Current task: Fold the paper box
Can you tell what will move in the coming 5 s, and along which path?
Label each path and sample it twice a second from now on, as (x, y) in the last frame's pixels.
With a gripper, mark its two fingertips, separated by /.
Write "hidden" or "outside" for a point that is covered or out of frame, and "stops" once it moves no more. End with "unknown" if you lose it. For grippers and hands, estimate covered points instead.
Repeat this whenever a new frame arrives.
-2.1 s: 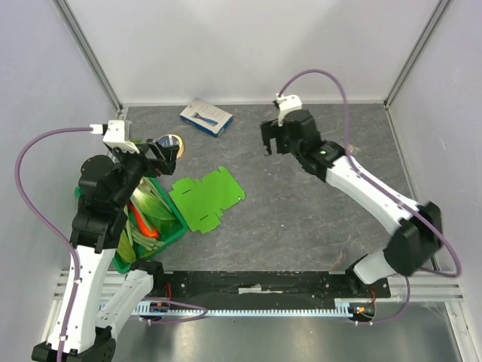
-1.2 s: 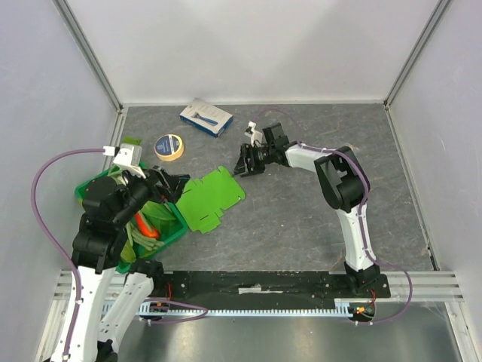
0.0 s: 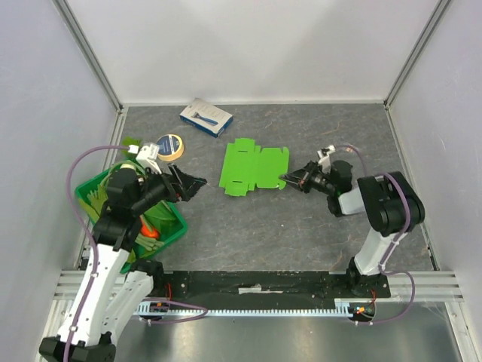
green paper box: (254, 167) (265, 162) (267, 158) (264, 153) (256, 172) (259, 199) (261, 216) (260, 214) (256, 208) (254, 210) (253, 215)
robot's left gripper: (190, 179)/(205, 180) (216, 193)/(227, 185) (231, 178)/(236, 174) (237, 173)/(237, 173) (222, 177)/(222, 177) (224, 197)/(224, 197) (228, 204)/(228, 204) (219, 183)/(231, 199) (239, 194)/(239, 194) (228, 170)/(230, 178) (233, 166)/(232, 167)
robot's right gripper: (279, 178)/(279, 178) (293, 180)/(293, 180) (295, 177)/(295, 177) (292, 171)/(295, 177) (284, 150)/(305, 142) (244, 182)/(248, 158) (242, 199)/(242, 199) (260, 186)/(260, 186) (257, 181)/(258, 176) (255, 186)/(255, 186) (253, 189)/(253, 189)

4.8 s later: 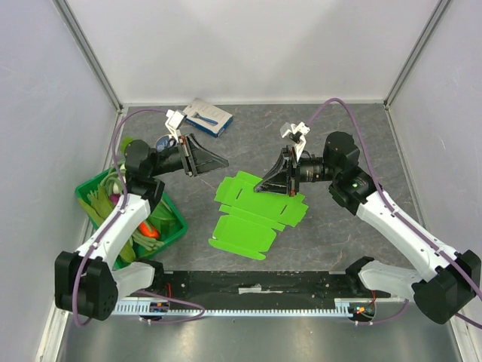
green paper box: (255, 213) (251, 219) (246, 222) (246, 221) (246, 220) (247, 223) (247, 225) (246, 225) (254, 208) (255, 205) (252, 208)
robot's left gripper: (228, 162)/(228, 163) (242, 172)/(242, 172) (252, 175)/(252, 176) (220, 163)/(220, 163) (228, 181)/(228, 181) (232, 181)/(231, 184) (240, 186)/(239, 188) (242, 186)/(242, 186) (214, 176)/(214, 178) (226, 192)/(225, 193) (234, 197)/(233, 200)
robot's right gripper: (255, 188)/(255, 188) (250, 192)/(250, 192) (244, 192)/(244, 192) (245, 193)/(245, 193) (245, 192)/(245, 192) (244, 195)/(244, 195) (243, 197)/(243, 197) (243, 198)/(243, 198) (255, 181)/(255, 181) (258, 173)/(258, 173) (254, 177)/(254, 177)

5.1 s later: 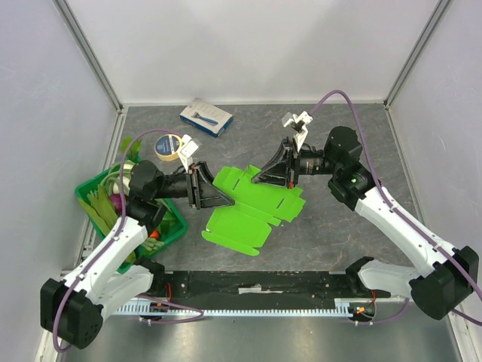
green paper box: (252, 208) (254, 208) (261, 207) (263, 211) (266, 220) (264, 219) (263, 218) (263, 219) (262, 217) (261, 217) (255, 216)
robot's left gripper: (235, 197)/(234, 200) (215, 185)/(217, 191) (221, 175)/(227, 180) (225, 182)/(235, 185) (231, 200)/(238, 202) (239, 207)/(246, 209) (244, 202)/(249, 203) (250, 203)/(250, 203) (248, 202)/(248, 202) (246, 202)/(246, 202) (242, 202)/(247, 204)
robot's right gripper: (253, 178)/(253, 178) (254, 176)/(254, 176) (257, 179)/(257, 179) (257, 185)/(257, 185) (263, 193)/(263, 193) (264, 193)/(264, 193) (262, 192)/(262, 192) (261, 194)/(262, 194) (267, 200)/(272, 196) (269, 195)/(272, 193) (267, 195)/(267, 195)

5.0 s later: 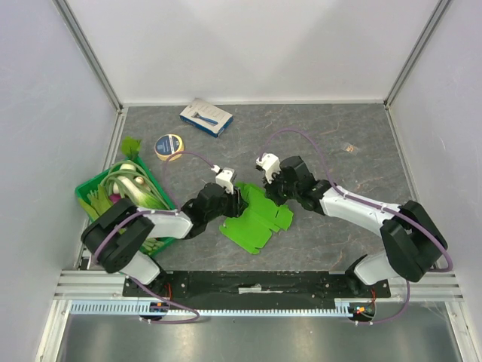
green paper box: (255, 216) (259, 213) (259, 213) (258, 206) (256, 200) (254, 199) (256, 198) (256, 198) (257, 198) (260, 196) (265, 204)
robot's left gripper: (241, 201)/(247, 203) (239, 183)/(244, 185) (242, 183)/(247, 185) (246, 178)/(246, 178) (237, 174)/(237, 174) (234, 174)/(234, 174) (234, 175)/(234, 175) (235, 175)/(235, 175) (235, 176)/(235, 176) (230, 177)/(240, 180) (209, 184)/(219, 185)
robot's right gripper: (266, 194)/(266, 194) (267, 191)/(267, 191) (266, 191)/(266, 191) (263, 176)/(278, 169) (262, 174)/(272, 184) (259, 170)/(261, 181) (258, 171)/(259, 180) (257, 166)/(259, 174) (257, 168)/(258, 172) (257, 171)/(257, 171) (265, 182)/(265, 182)

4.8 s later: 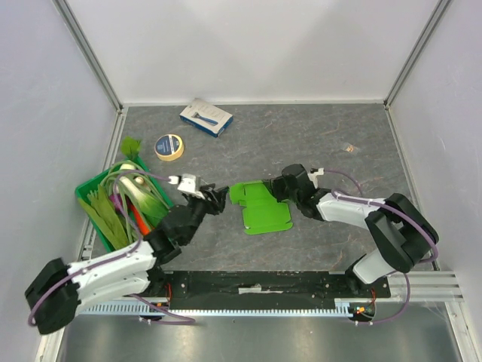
green paper box: (264, 205) (267, 201) (266, 196) (267, 193) (267, 194) (267, 196) (271, 197) (275, 198) (276, 199) (277, 199) (272, 202)
robot's left gripper: (215, 183)/(226, 185) (213, 193)/(218, 193) (221, 192)/(226, 192) (235, 195)/(238, 196) (232, 200)/(237, 201) (220, 188)/(221, 188) (246, 198)/(246, 198) (240, 202)/(246, 204) (244, 203)/(250, 205) (250, 200)/(254, 202) (247, 192)/(253, 194)
robot's right gripper: (264, 181)/(264, 181) (263, 179)/(263, 179) (257, 173)/(257, 173) (260, 176)/(260, 176) (258, 177)/(258, 177) (259, 178)/(259, 178) (260, 177)/(260, 177) (261, 180)/(261, 180) (262, 180)/(262, 180) (265, 181)/(265, 181) (265, 184)/(265, 184)

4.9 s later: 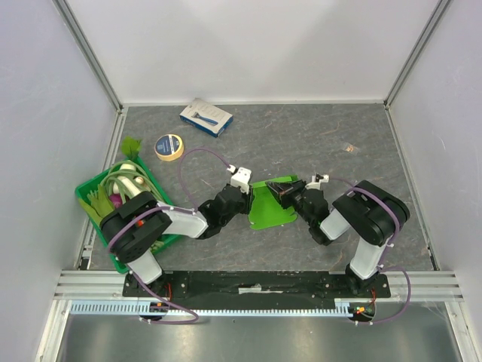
green paper box: (273, 202) (266, 202) (261, 200) (258, 201) stops
robot's left gripper: (248, 193)/(253, 195) (247, 186)/(247, 186) (245, 182)/(245, 182) (235, 190)/(247, 192) (220, 195)/(232, 198) (229, 178)/(242, 180) (233, 181)/(246, 184) (256, 187)/(263, 185) (223, 178)/(237, 177) (228, 195)/(239, 199) (235, 185)/(240, 186)
robot's right gripper: (266, 184)/(266, 184) (264, 185)/(264, 185) (262, 185)/(262, 185) (260, 186)/(260, 186) (260, 186)/(260, 186) (257, 185)/(259, 189) (269, 180)/(283, 185) (296, 181)/(308, 183) (269, 181)/(283, 180) (267, 178)/(280, 178) (265, 184)/(276, 185)

